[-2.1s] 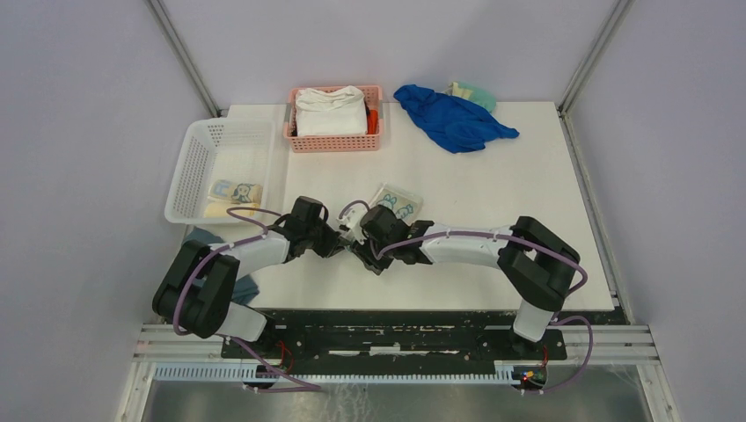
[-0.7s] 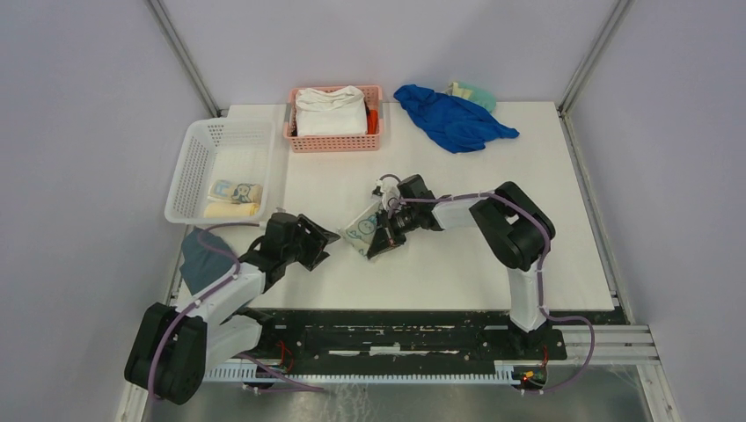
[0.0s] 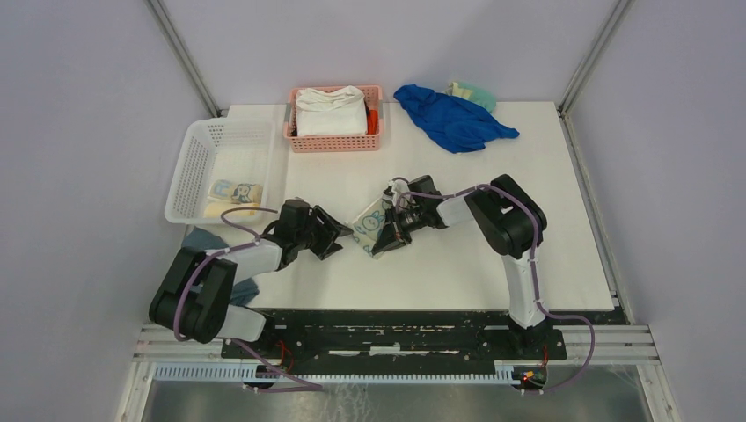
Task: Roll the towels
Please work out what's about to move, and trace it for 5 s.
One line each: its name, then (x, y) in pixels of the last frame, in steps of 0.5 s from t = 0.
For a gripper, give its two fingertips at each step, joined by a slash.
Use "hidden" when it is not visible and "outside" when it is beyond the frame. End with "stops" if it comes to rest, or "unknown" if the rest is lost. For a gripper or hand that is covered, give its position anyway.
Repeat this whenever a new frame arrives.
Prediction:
cream printed towel: (375, 226) (377, 224) (385, 218) (389, 214) (389, 212) (383, 218) (368, 235) stops
robot's left gripper: (341, 245)/(352, 231) (352, 234)/(359, 224) (356, 231)/(363, 222) (356, 231)/(363, 222) (357, 230)/(363, 222) (347, 239)/(358, 225) (332, 255)/(347, 237) (338, 256)/(353, 240) (344, 252)/(346, 250) (334, 255)/(345, 245) (325, 256)/(340, 240)
robot's right gripper: (374, 252)/(374, 252) (375, 248)/(378, 249) (376, 244)/(384, 238) (375, 248)/(382, 240) (378, 245)/(385, 236) (378, 243)/(378, 243) (371, 258)/(371, 258) (371, 260)/(371, 260) (371, 262)/(371, 262) (378, 261)/(378, 261) (379, 258)/(379, 258)

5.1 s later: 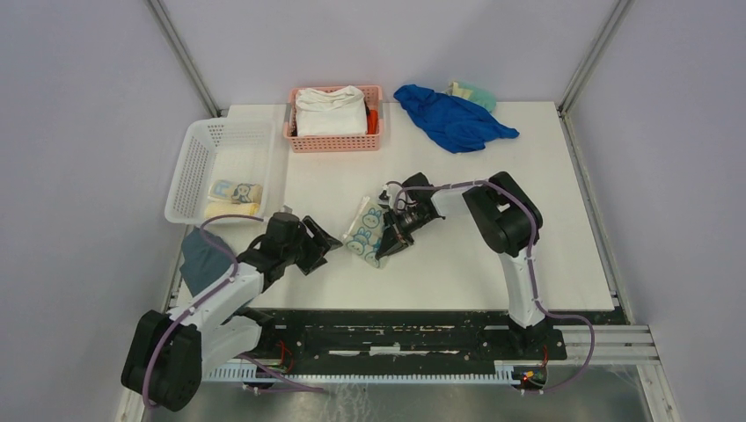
cream printed towel: (368, 232) (371, 230) (379, 232) (384, 234) (385, 234) (385, 235) (388, 233) (394, 230) (393, 231) (385, 234) (375, 236)
robot's left gripper: (326, 259)/(341, 244) (343, 255)/(355, 242) (349, 247)/(357, 236) (351, 244)/(359, 233) (351, 244)/(359, 232) (346, 248)/(355, 234) (347, 253)/(358, 237) (361, 236)/(372, 222) (362, 232)/(372, 221) (361, 236)/(362, 234) (349, 242)/(350, 240)
robot's right gripper: (378, 257)/(378, 257) (378, 255)/(378, 255) (376, 253)/(380, 252) (374, 250)/(389, 238) (364, 248)/(377, 236) (367, 249)/(367, 249) (378, 243)/(378, 243) (382, 242)/(382, 242) (382, 245)/(382, 245) (376, 249)/(383, 244) (360, 271)/(371, 256)

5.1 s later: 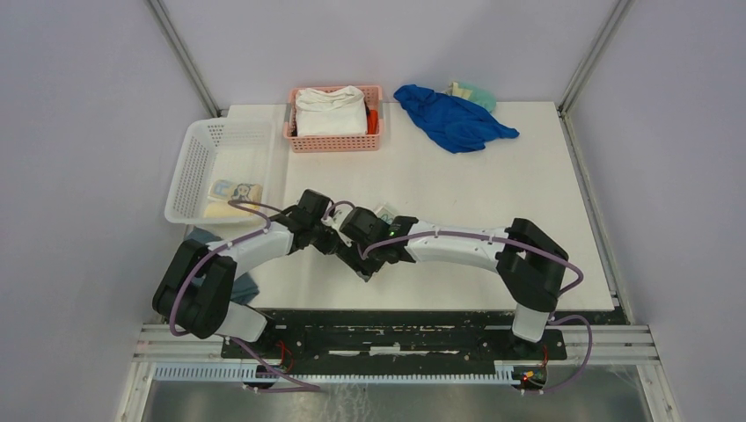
robot's left gripper: (348, 243)/(349, 242) (346, 248)/(347, 246) (343, 251)/(344, 249) (326, 257)/(334, 237) (329, 260)/(338, 241) (344, 251)/(353, 236) (355, 243)/(362, 233) (358, 239)/(363, 231) (356, 241)/(361, 233) (356, 241)/(360, 233) (357, 242)/(364, 229)
robot's right gripper: (359, 272)/(371, 257) (363, 273)/(371, 263) (366, 271)/(366, 271) (357, 262)/(357, 262) (367, 259)/(367, 259) (368, 258)/(368, 258) (370, 255)/(373, 255) (367, 250)/(379, 240) (363, 257)/(373, 245) (367, 257)/(378, 245) (380, 251)/(381, 250)

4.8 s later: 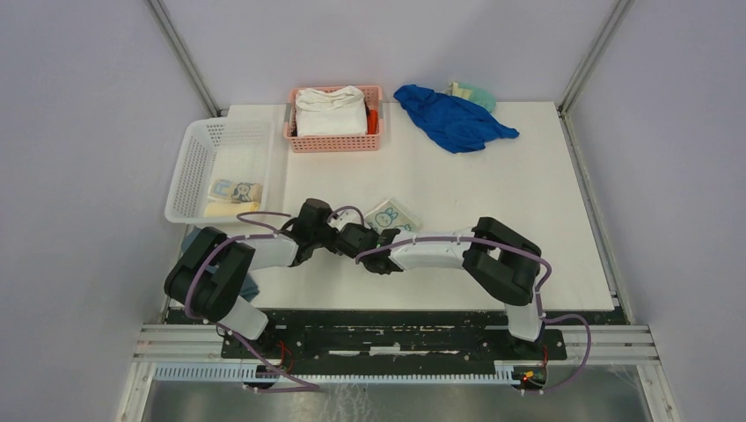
cream printed towel: (380, 228) (376, 230) (371, 237) (374, 236) (376, 236) (374, 240) (369, 242) (368, 239) (365, 243) stops
robot's left gripper: (357, 242)/(363, 231) (336, 256)/(346, 236) (335, 263)/(346, 243) (348, 252)/(357, 236) (355, 247)/(362, 236) (355, 247)/(362, 235) (355, 247)/(362, 235) (350, 247)/(360, 230) (329, 259)/(342, 238) (338, 259)/(350, 239) (349, 250)/(357, 236)
robot's right gripper: (379, 252)/(383, 248) (378, 251)/(378, 251) (376, 262)/(376, 262) (378, 260)/(378, 260) (380, 255)/(387, 254) (376, 254)/(386, 241) (380, 257)/(388, 244) (383, 246)/(384, 243) (365, 260)/(367, 258) stops

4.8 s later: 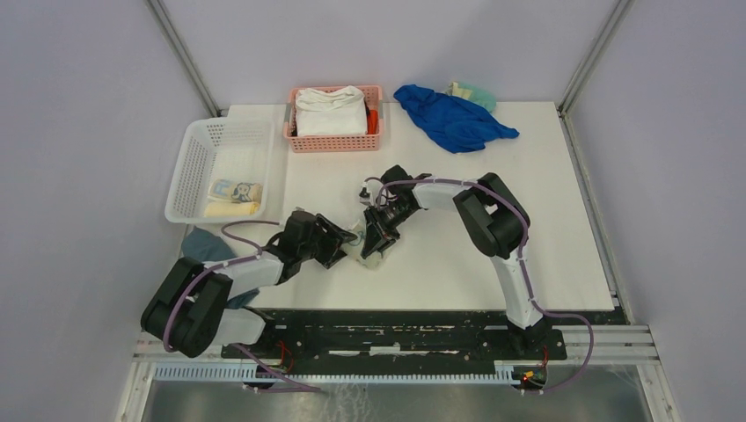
cream printed towel: (365, 246) (369, 245) (368, 245) hidden (364, 244) (361, 248) (359, 251) (355, 245) (331, 215) (263, 154) (241, 152)
robot's left gripper: (345, 252)/(355, 236) (352, 248)/(360, 235) (352, 248)/(360, 235) (352, 248)/(362, 234) (341, 251)/(353, 231) (342, 256)/(354, 236) (348, 254)/(358, 238) (353, 250)/(356, 243) (332, 210)/(335, 203) (249, 144)/(249, 135) (239, 163)/(240, 155)
robot's right gripper: (364, 256)/(367, 257) (372, 246)/(383, 239) (361, 256)/(373, 240) (370, 258)/(378, 245) (370, 251)/(373, 248) (361, 253)/(363, 252) (360, 257)/(362, 257) (361, 256)/(363, 257) (376, 239)/(391, 232) (401, 230)/(426, 217) (404, 228)/(429, 214)

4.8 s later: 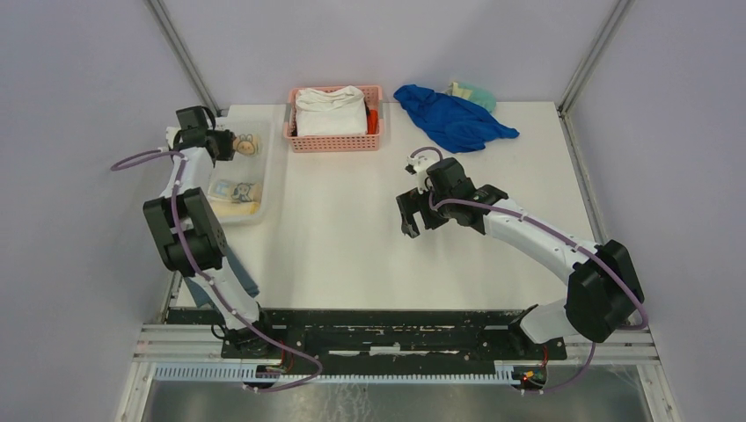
cream printed towel: (240, 143) (244, 173) stops
robot's left gripper: (234, 147)/(235, 139) (241, 178)/(242, 171) (238, 186)/(240, 176) (238, 189)/(242, 171) (237, 189)/(241, 169) (226, 176)/(231, 151) (222, 188)/(238, 162) (216, 189)/(252, 175) (229, 189)/(262, 175) (237, 188)/(269, 176) (240, 191)/(272, 179)
robot's right gripper: (404, 228)/(429, 214) (405, 229)/(430, 214) (406, 228)/(431, 214) (406, 229)/(432, 215) (406, 229)/(432, 215) (411, 227)/(438, 213) (435, 206)/(468, 195) (500, 189)/(541, 191) (517, 198)/(560, 201) stops

